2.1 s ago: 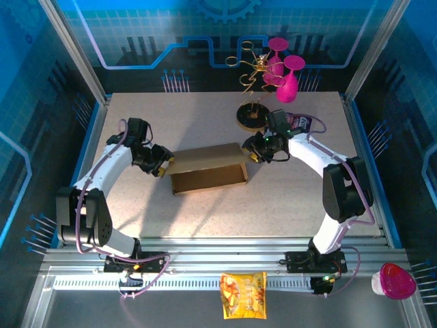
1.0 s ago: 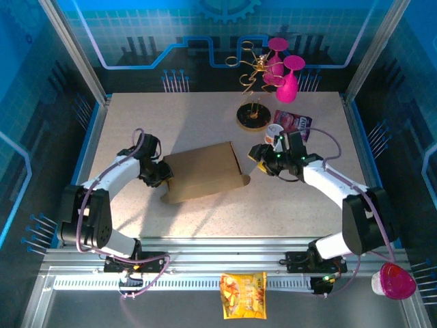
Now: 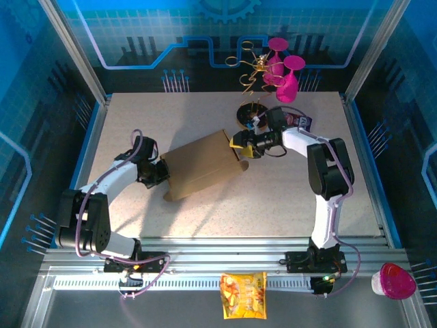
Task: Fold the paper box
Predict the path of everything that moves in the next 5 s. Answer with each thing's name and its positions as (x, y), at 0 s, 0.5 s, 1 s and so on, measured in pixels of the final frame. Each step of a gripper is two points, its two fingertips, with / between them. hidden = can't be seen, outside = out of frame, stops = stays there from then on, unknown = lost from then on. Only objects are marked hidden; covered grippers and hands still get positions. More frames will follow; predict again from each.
brown cardboard box: (202, 166) (200, 167) (198, 167) (195, 166) (194, 165) (196, 163) (201, 160) (206, 156) (206, 159) (205, 162) (199, 164)
robot's left gripper: (166, 178)/(166, 178) (164, 178)/(164, 178) (161, 177)/(161, 177) (159, 178)/(159, 178) (159, 178)/(159, 178) (144, 167)/(154, 156) (155, 167)/(161, 147) (169, 174)/(170, 151) (178, 167)/(177, 154) (176, 172)/(174, 161) (171, 182)/(170, 172)
robot's right gripper: (230, 146)/(240, 153) (225, 151)/(233, 158) (223, 158)/(233, 165) (226, 157)/(236, 165) (215, 160)/(222, 167) (219, 155)/(222, 162) (229, 146)/(232, 157) (232, 150)/(235, 161) (231, 154)/(233, 166) (237, 149)/(241, 166) (255, 138)/(264, 146)

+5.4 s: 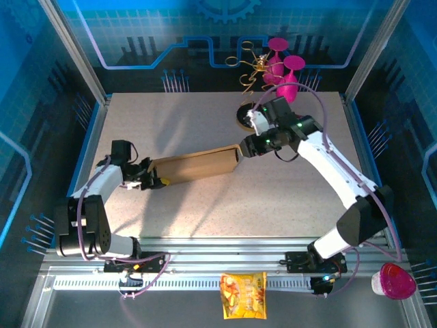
brown cardboard box: (195, 165) (192, 161) (191, 159) stops
robot's left gripper: (168, 181)/(166, 170) (166, 178)/(164, 167) (165, 176)/(163, 166) (165, 176)/(163, 164) (163, 177)/(160, 162) (162, 173)/(160, 162) stops
robot's right gripper: (242, 150)/(251, 147) (239, 148)/(248, 141) (235, 145)/(240, 141) (233, 140)/(234, 139) (233, 138)/(233, 138) (232, 140)/(232, 140) (230, 138)/(230, 138) (231, 141)/(231, 141) (231, 141)/(231, 141) stops

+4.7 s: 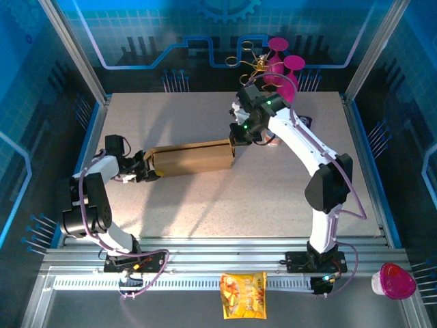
robot's left gripper: (162, 172)/(160, 162) (161, 170)/(158, 155) (138, 163)/(139, 146) (138, 146)/(146, 142) (139, 152)/(152, 151) (145, 154)/(149, 154) (150, 151)/(151, 151) (152, 152)/(153, 152) (154, 148)/(154, 148) stops
robot's right gripper: (233, 146)/(233, 146) (232, 142)/(232, 142) (230, 136)/(230, 136) stops

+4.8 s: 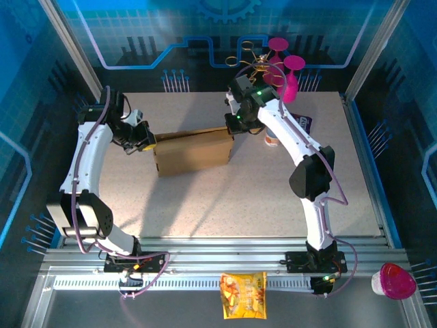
robot's left gripper: (155, 145)/(155, 145) (149, 151)/(157, 147) (145, 153)/(154, 149) (152, 151)/(152, 151) (154, 151)/(154, 151) (156, 151)/(156, 150) (157, 153)/(158, 152) (157, 160)/(158, 159) stops
robot's right gripper: (231, 133)/(232, 133) (230, 133)/(231, 133) (230, 134)/(231, 134) (230, 135)/(231, 135) (230, 134)/(230, 134) (231, 134)/(231, 134) (231, 134)/(231, 134) (230, 135)/(230, 135) (231, 139)/(234, 138) (228, 134)/(241, 137) (210, 135)/(227, 155)

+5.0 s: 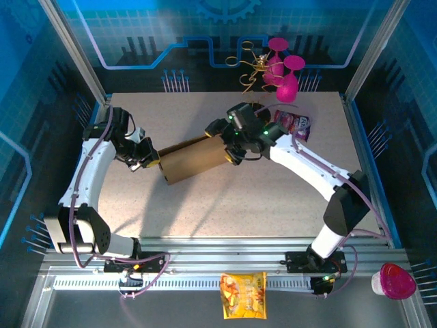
robot's right gripper: (210, 134)/(226, 154) (203, 129)/(215, 151) (206, 136)/(218, 158) (209, 139)/(217, 155) stops

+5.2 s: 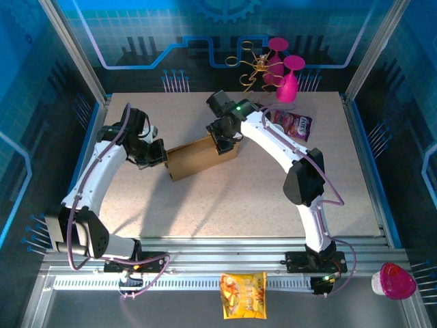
robot's left gripper: (166, 161)/(166, 161) (167, 160)/(167, 160) (167, 160)/(167, 160) (165, 159)/(166, 159) (165, 158)/(165, 158) (165, 158)/(166, 158) (165, 158)/(166, 158) (161, 163)/(169, 161) (160, 160)/(169, 150) (167, 160)/(169, 158) (168, 159)/(169, 159)
robot's right gripper: (212, 138)/(218, 151) (212, 137)/(218, 150) (212, 136)/(218, 149) (209, 132)/(218, 150) (219, 120)/(228, 140) (243, 120)/(250, 140) (229, 119)/(237, 138) (226, 127)/(230, 137) (225, 129)/(228, 137) stops

